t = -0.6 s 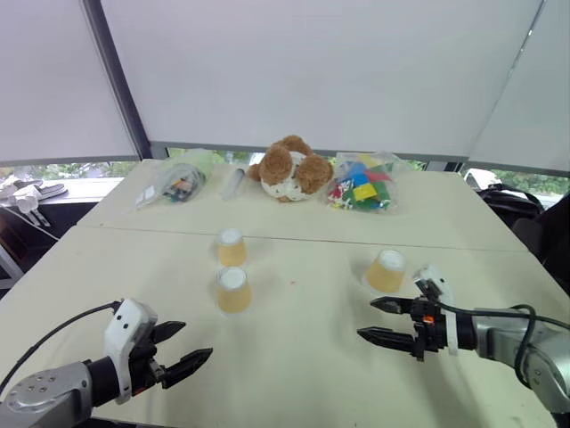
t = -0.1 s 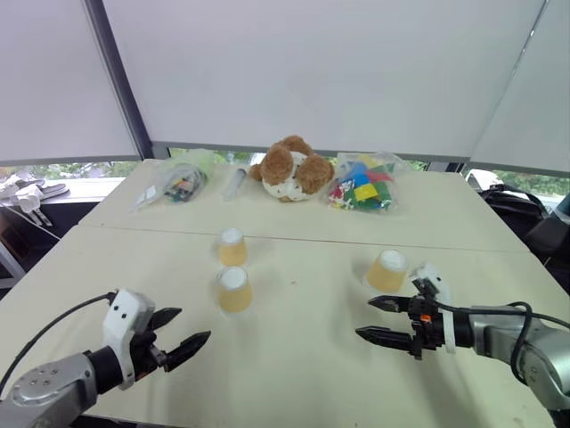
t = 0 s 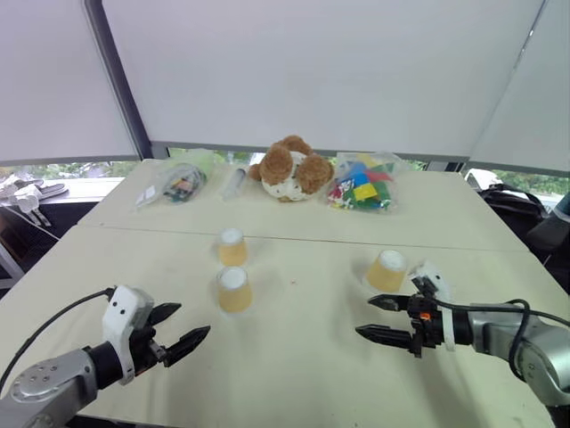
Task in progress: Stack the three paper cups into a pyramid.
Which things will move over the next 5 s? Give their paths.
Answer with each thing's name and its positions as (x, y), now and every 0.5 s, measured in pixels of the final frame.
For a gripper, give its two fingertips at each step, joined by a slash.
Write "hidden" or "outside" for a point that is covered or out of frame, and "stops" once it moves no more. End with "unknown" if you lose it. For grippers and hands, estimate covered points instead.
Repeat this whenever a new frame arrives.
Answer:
tan and white paper cup: (234, 291) (237, 290) (240, 289) (242, 289) (249, 287) (281, 285) (294, 294) (305, 301) stops
tan and white paper cup: (232, 249) (232, 249) (232, 249) (232, 249) (232, 249) (232, 249) (232, 249) (232, 249) (232, 249) (235, 254) (254, 279)
left gripper: (182, 305)/(211, 326) (199, 288)/(226, 311) (217, 272)/(242, 295) (229, 263)/(252, 285) (241, 262)/(262, 281) (265, 256)/(288, 277) (256, 258)/(281, 282) (219, 254)/(248, 272) (223, 238)/(247, 251) (230, 229)/(249, 240) (255, 250)/(269, 265)
right gripper: (367, 301)/(354, 329) (364, 302)/(351, 330) (361, 303)/(348, 330) (360, 304)/(345, 331) (359, 304)/(343, 331) (366, 305)/(350, 330) (373, 305)/(356, 328) (377, 292)/(358, 314) (381, 291)/(361, 314) (385, 290)/(365, 314) (389, 288)/(368, 312)

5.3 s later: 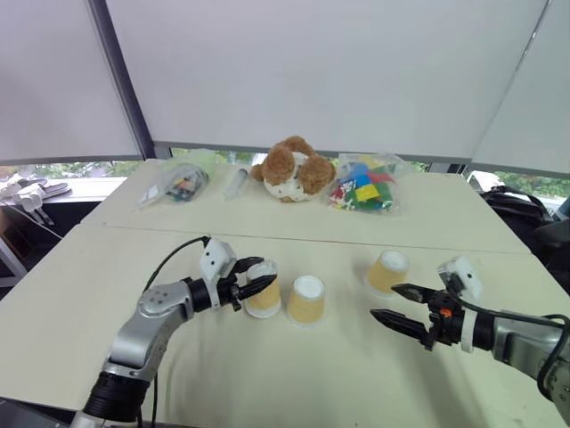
tan and white paper cup: (386, 274) (386, 274) (386, 274) (386, 274) (384, 273) (381, 272) (378, 270) (328, 242) (289, 257) (284, 264) (284, 265)
left gripper: (265, 259)/(277, 276) (273, 261)/(286, 278) (263, 260)/(285, 288) (244, 273)/(265, 305) (243, 286)/(262, 324) (248, 291)/(268, 331) (253, 297)/(274, 337) (240, 306)/(261, 343) (239, 305)/(261, 342) (240, 308)/(265, 344) (240, 309)/(265, 344)
right gripper: (390, 288)/(370, 311) (391, 287)/(370, 310) (397, 285)/(374, 307) (409, 271)/(384, 290) (409, 259)/(383, 274) (400, 255)/(375, 267) (390, 250)/(368, 261) (336, 216)/(316, 237) (293, 228)/(276, 255) (287, 235)/(272, 263) (287, 234)/(271, 270)

